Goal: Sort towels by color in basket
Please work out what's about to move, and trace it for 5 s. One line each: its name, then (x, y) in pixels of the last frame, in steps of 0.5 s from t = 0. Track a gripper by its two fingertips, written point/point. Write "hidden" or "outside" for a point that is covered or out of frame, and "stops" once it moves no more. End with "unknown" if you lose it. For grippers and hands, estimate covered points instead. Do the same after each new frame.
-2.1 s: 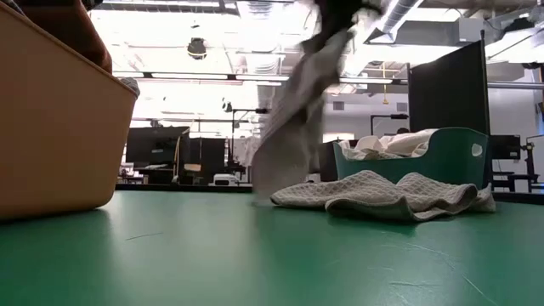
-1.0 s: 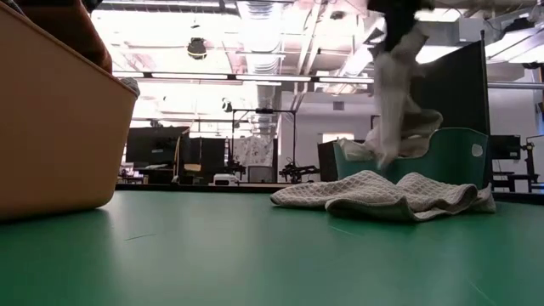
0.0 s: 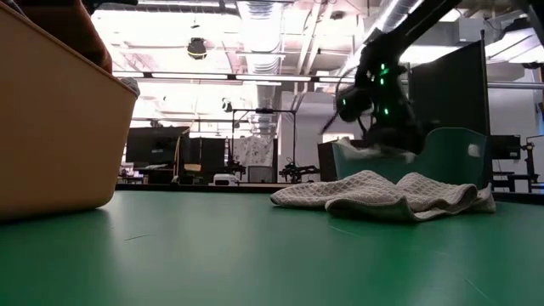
white waffle towel: (384, 196) (384, 196) (384, 196) (373, 190) (363, 148) (378, 111) (384, 139) (393, 142) (398, 137) (393, 140) (391, 140)
robot's left gripper: (138, 3)/outside outside outside outside outside outside outside stops
robot's right gripper: (411, 180)/(423, 177) (391, 104)/(410, 107) (359, 140)/(374, 148) (365, 209)/(371, 207) (342, 116)/(344, 116) (414, 104)/(416, 104) (412, 165)/(413, 165) (411, 155)/(421, 153) (406, 100)/(426, 98) (379, 147)/(393, 144) (363, 180)/(377, 179)

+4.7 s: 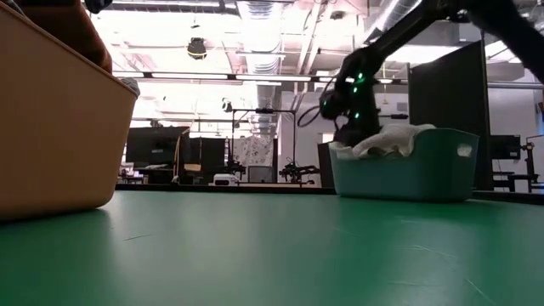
robot's right gripper: (367, 173)/(380, 171) (363, 157)/(378, 158) (393, 123)/(408, 122) (392, 148)/(404, 148) (393, 145)/(404, 145) (390, 150)/(399, 150) (393, 149)/(401, 149) (394, 144)/(402, 143) (396, 154)/(403, 154) (391, 158)/(392, 158) (390, 144)/(390, 144)

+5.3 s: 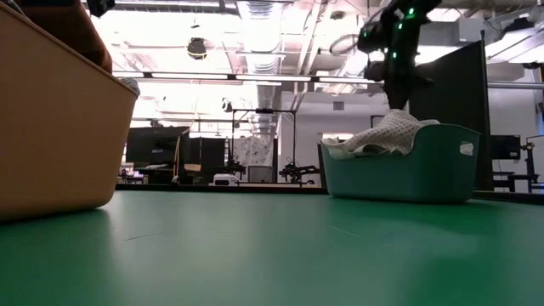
off-white towel: (382, 155) (382, 156) (388, 156) (395, 155) (403, 155) stops
white waffle towel: (392, 134) (388, 144) (394, 144) (402, 142) (411, 141) stops
teal basket: (401, 165) (401, 165) (408, 165) (416, 165) (424, 165) stops
rust brown towel: (68, 38) (68, 38) (68, 38) (68, 38) (68, 38) (67, 39) (66, 39) (66, 41) (75, 52) hidden hidden
dark green checked towel: (8, 7) (8, 7) (8, 7) (8, 7) (8, 7) (8, 7) (8, 7) (12, 8) (27, 14) hidden hidden
robot's left gripper: outside outside (139, 0)/outside (136, 3)/outside (91, 3)/outside (154, 22)/outside (105, 12)/outside (80, 106)/(67, 85) (56, 176)/(34, 173) (61, 64)/(33, 36) outside
robot's right gripper: (392, 120)/(392, 120) (382, 158)/(382, 158) (402, 167)/(411, 167) (396, 133)/(413, 134) (333, 74)/(351, 84) (331, 45)/(351, 58) (349, 20)/(365, 32) (331, 17)/(347, 29) (333, 18)/(348, 30) (333, 22)/(349, 33) (334, 25)/(349, 35)

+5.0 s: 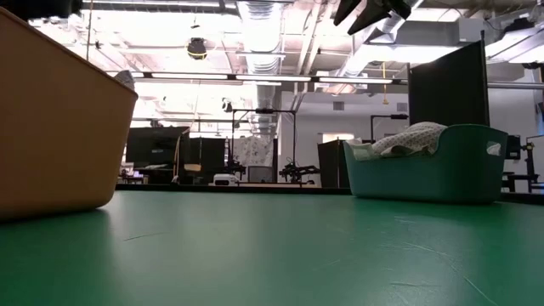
tan basket: (58, 127) (54, 128) (46, 131) (46, 131) (54, 127) (73, 121) (80, 118) (77, 117) (68, 117) (59, 117) (54, 117)
rust brown towel: hidden hidden (26, 44) (26, 44) (41, 37) (83, 37) (101, 37) (102, 39) (100, 45) (99, 52) (98, 55)
dark green checked towel: hidden hidden hidden hidden (7, 5) (48, 6) (68, 9) (74, 13) (83, 18) (91, 23) (96, 25)
robot's left gripper: outside outside outside outside outside outside outside outside (19, 168)/outside (6, 36)/outside outside
robot's right gripper: (334, 25)/(349, 35) (334, 27)/(348, 37) (331, 29)/(345, 39) (311, 26)/(323, 38) (305, 15)/(317, 30) outside/(296, 19) (205, 54)/(216, 83) (97, 125)/(118, 140) (104, 135)/(121, 146) (113, 135)/(130, 144) (126, 124)/(142, 135)

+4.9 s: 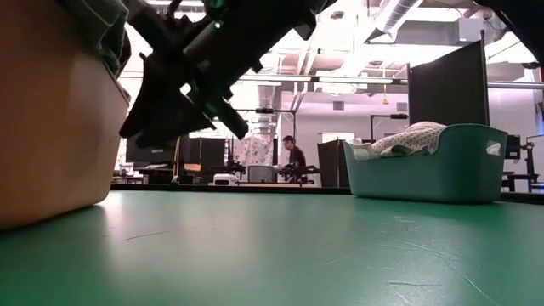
rust brown towel: (98, 55) hidden (97, 58) (97, 58) hidden hidden (97, 51) (88, 51) (87, 51) (92, 51) (98, 51)
dark green checked towel: (95, 25) (97, 24) (100, 26) (103, 27) (116, 27) (121, 27) (87, 22) (66, 17) (59, 16) stops
robot's left gripper: outside (29, 108)/outside (37, 100)/outside (71, 27)/(36, 2) (97, 122)/(72, 111) (86, 11)/outside (65, 93)/(30, 77) (69, 106)/(37, 94) (75, 76)/(45, 58) outside (14, 22)/outside
robot's right gripper: (126, 134)/(142, 144) (118, 105)/(134, 118) (135, 99)/(150, 111) (149, 90)/(162, 101) (150, 91)/(163, 103) (177, 69)/(191, 87) outside/(98, 11) outside/(45, 1) outside/(30, 87) (30, 19)/(52, 37) (95, 12)/(112, 28)

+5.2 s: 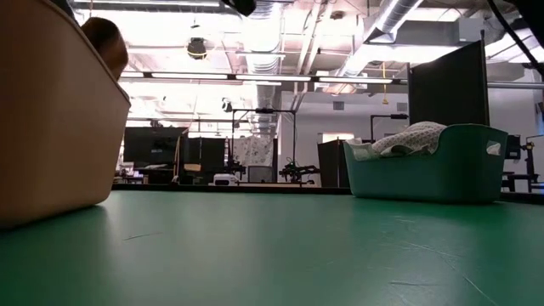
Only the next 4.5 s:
rust brown towel: (100, 51) (99, 54) (99, 54) (99, 54) (103, 57) (101, 52) (88, 51) (90, 50) stops
robot's left gripper: (9, 66)/outside outside (90, 43)/(69, 20) (101, 92)/(93, 78) (120, 102)/(111, 84) (88, 65)/(88, 65) (19, 88)/(16, 86) (20, 100)/outside (34, 34)/outside (48, 113)/outside
robot's right gripper: outside outside/(170, 4) outside outside outside outside outside/(87, 0) (46, 15)/(66, 31) (47, 3)/(65, 18) (117, 22)/(130, 33)

